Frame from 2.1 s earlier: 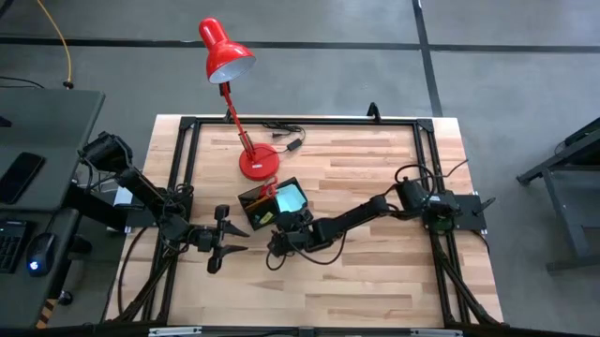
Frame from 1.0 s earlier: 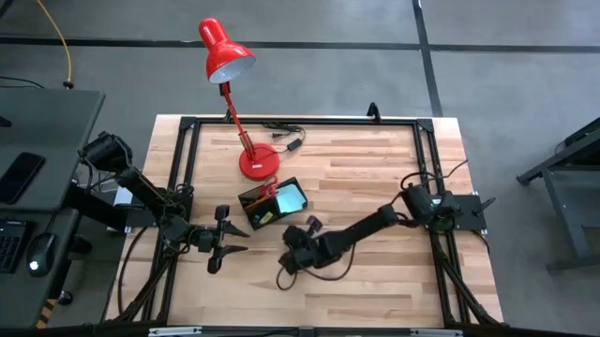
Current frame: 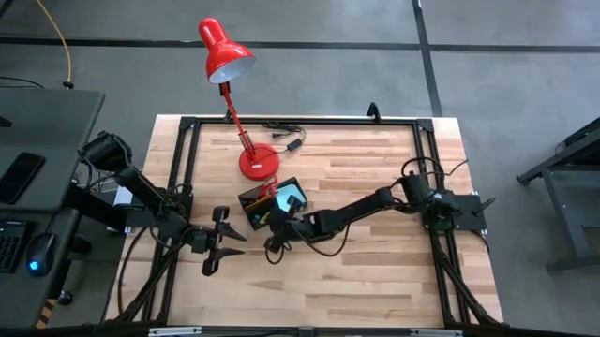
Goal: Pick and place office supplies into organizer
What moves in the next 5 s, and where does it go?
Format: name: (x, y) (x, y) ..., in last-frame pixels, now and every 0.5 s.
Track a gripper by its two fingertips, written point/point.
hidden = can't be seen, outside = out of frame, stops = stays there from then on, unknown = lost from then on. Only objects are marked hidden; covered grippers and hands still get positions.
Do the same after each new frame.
robot's left gripper: (247, 242)/(244, 253) (247, 242)/(245, 253) (247, 242)/(245, 253) (241, 249)/(239, 260) (243, 237)/(242, 248) (248, 233)/(247, 244) (245, 225)/(245, 235) (254, 220)/(253, 230) (257, 214)/(256, 225) (256, 218)/(254, 228) (259, 205)/(258, 215)
robot's right gripper: (266, 218)/(266, 218) (267, 212)/(269, 209) (262, 221)/(267, 211) (269, 271)/(269, 258) (311, 274)/(308, 260) (354, 250)/(351, 238) (373, 228)/(372, 215) (374, 223)/(373, 211) (383, 215)/(382, 202) (384, 222)/(381, 209) (385, 223)/(381, 210)

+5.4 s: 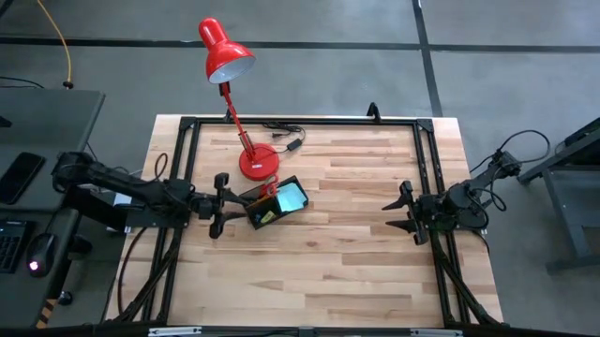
robot's left gripper: (250, 205)/(248, 215) (238, 199)/(237, 210) stops

